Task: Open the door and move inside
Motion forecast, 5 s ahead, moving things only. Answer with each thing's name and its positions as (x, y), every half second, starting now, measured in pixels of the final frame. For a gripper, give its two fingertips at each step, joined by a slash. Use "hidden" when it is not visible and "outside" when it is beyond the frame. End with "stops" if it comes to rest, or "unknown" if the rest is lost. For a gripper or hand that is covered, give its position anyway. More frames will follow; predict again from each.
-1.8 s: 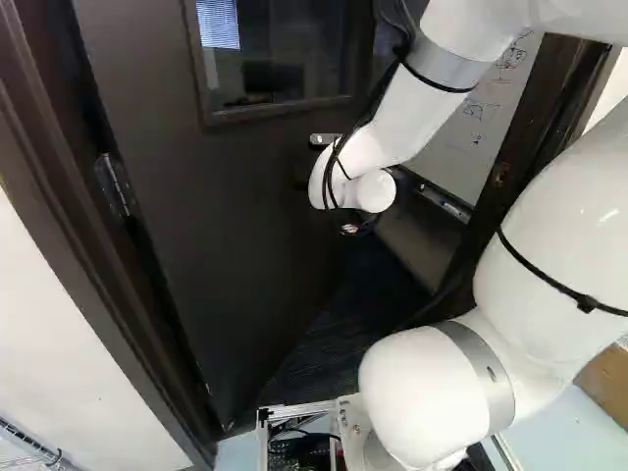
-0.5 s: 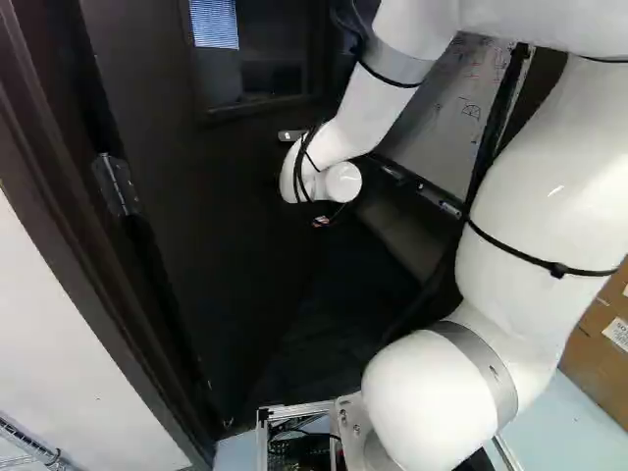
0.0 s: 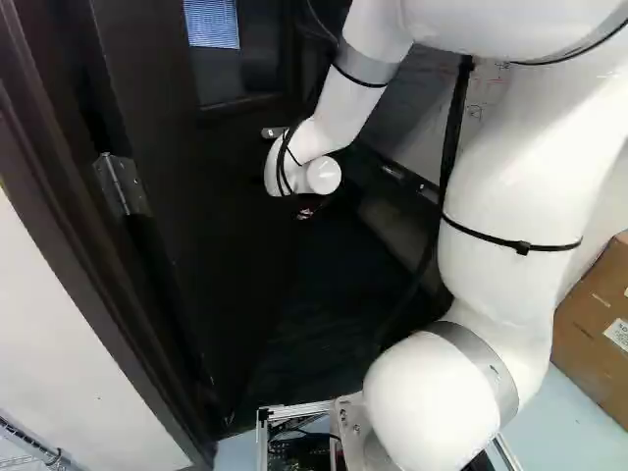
dark brown door with window: (208, 170) (195, 169) (185, 169) (174, 170) (165, 171) (157, 172) (149, 173) stops
robot's right gripper: (257, 176)/(293, 172) (242, 174)/(278, 169) (229, 172)/(265, 166) (215, 172)/(251, 165) (201, 172)/(237, 164) (188, 173)/(224, 163) (178, 175)/(214, 163) (183, 175)/(219, 164) (197, 175)/(233, 164) (211, 175)/(247, 165) (226, 176)/(261, 166)

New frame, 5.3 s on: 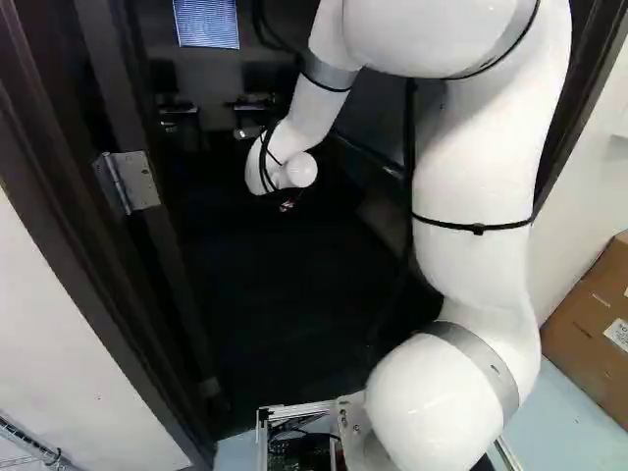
dark brown door with window: (146, 174) (146, 174) (146, 174) (146, 174) (146, 174) (148, 174) (149, 174) (151, 174) (136, 182) (119, 190) (102, 199)
robot's right gripper: (234, 176)/(269, 167) (246, 180)/(282, 171) (258, 184)/(295, 175) (275, 185)/(313, 179) (292, 186)/(330, 181) (303, 187)/(342, 181) stops

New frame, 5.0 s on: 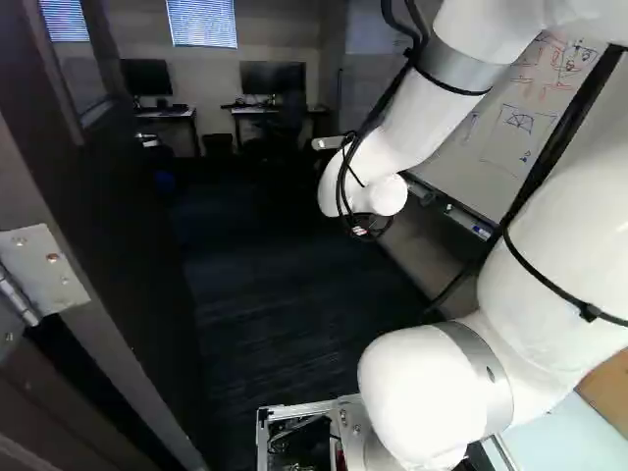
dark brown door with window: (102, 199) (98, 217) (94, 235) (91, 247) (89, 251) (82, 259) (73, 276) (65, 335) (59, 376) (52, 410) (51, 417)

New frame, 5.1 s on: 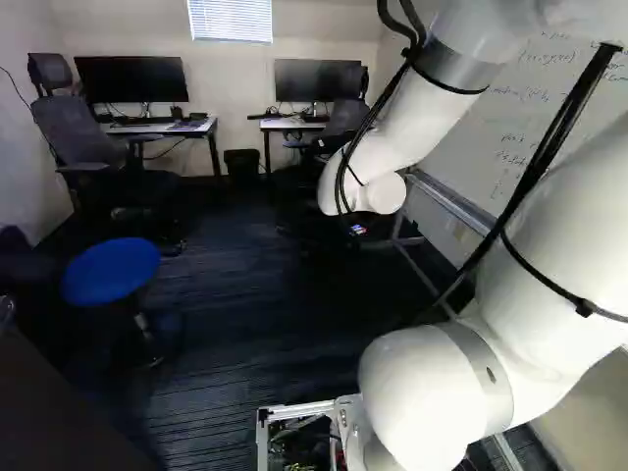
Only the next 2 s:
robot's right gripper: (304, 186)/(342, 180) (307, 190)/(346, 184) (314, 199)/(354, 195) (322, 209)/(363, 206) (325, 213)/(367, 211)

